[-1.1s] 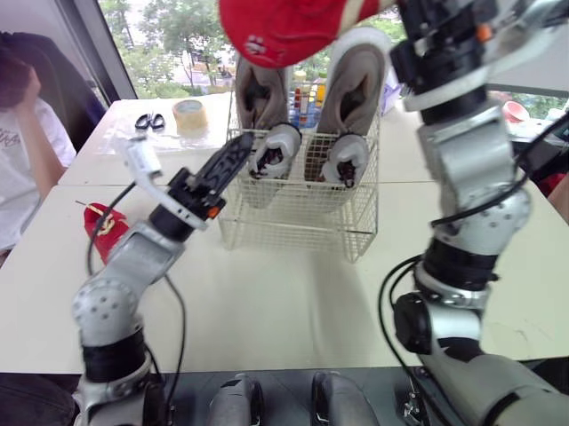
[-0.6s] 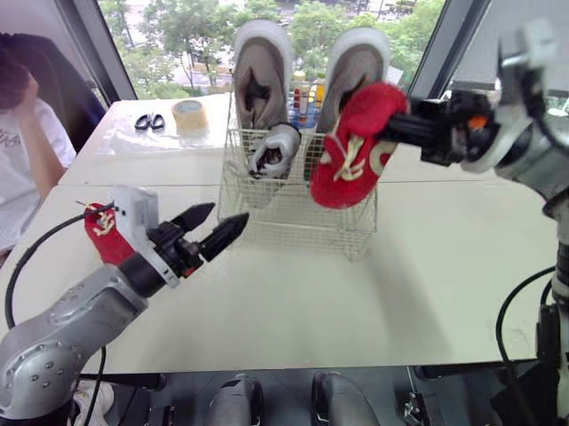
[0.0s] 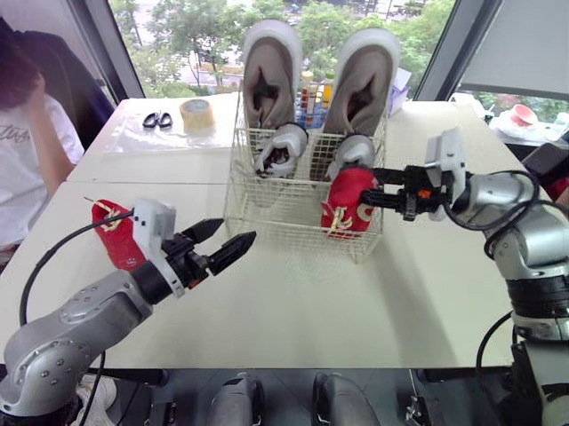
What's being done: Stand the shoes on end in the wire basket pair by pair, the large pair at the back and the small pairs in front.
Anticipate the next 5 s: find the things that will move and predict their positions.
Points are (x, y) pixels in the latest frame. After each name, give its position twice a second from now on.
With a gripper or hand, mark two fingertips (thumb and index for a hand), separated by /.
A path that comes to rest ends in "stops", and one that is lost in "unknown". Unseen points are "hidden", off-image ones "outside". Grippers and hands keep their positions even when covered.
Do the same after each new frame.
small red shoe: (349, 202) (351, 205) (352, 205) (353, 205) (354, 205) (354, 205) (354, 205) (362, 206) stops
small red shoe: (117, 235) (117, 235) (117, 236) (117, 237) (117, 238) (193, 145) (269, 51) (278, 119) (280, 168) (273, 187) (259, 183)
left gripper: (223, 220)/(256, 233) (202, 217)/(234, 231) (171, 218)/(194, 229) (140, 219)/(155, 227) (108, 220)/(116, 225) (173, 117)/(182, 126) (238, 14)/(248, 27) (255, 99)/(263, 114) (263, 156)/(270, 172) (259, 174)/(267, 185) (201, 152)/(244, 176)
right gripper: (363, 172)/(360, 197) (374, 129)/(363, 172) (365, 155)/(366, 205) (356, 181)/(369, 238) (347, 208)/(372, 271) (360, 175)/(373, 228) (373, 143)/(374, 185) (381, 156)/(380, 196) (386, 172)/(382, 210) (386, 192)/(378, 230) (393, 151)/(390, 186)
person's hand: (39, 75)/(24, 64) (36, 70)/(23, 57) (34, 70)/(21, 57) (32, 70)/(18, 58) (29, 69)/(16, 59) (21, 68)/(9, 59) (12, 67)/(2, 60) (36, 64)/(24, 54) (49, 63)/(36, 53) (45, 64)/(31, 62) (27, 80)/(7, 80)

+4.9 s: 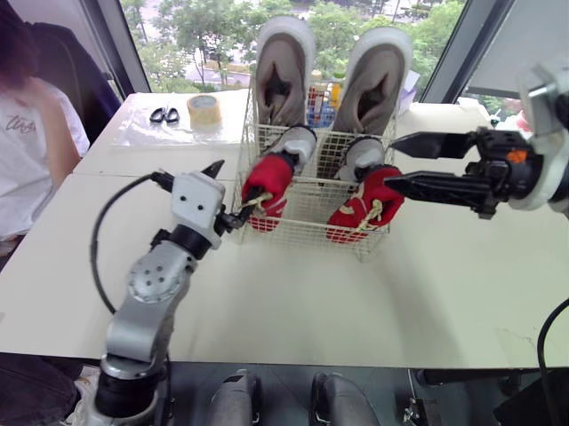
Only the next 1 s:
small red shoe: (268, 191) (245, 173) (253, 190)
left gripper: (224, 161)/(261, 190) (168, 150)/(215, 164) (196, 185)/(224, 205)
right gripper: (389, 145)/(383, 181) (403, 177)/(404, 208) (406, 208)/(407, 238)
person's hand: (22, 79)/(3, 83) (42, 78)/(24, 69) (59, 71)/(43, 57)

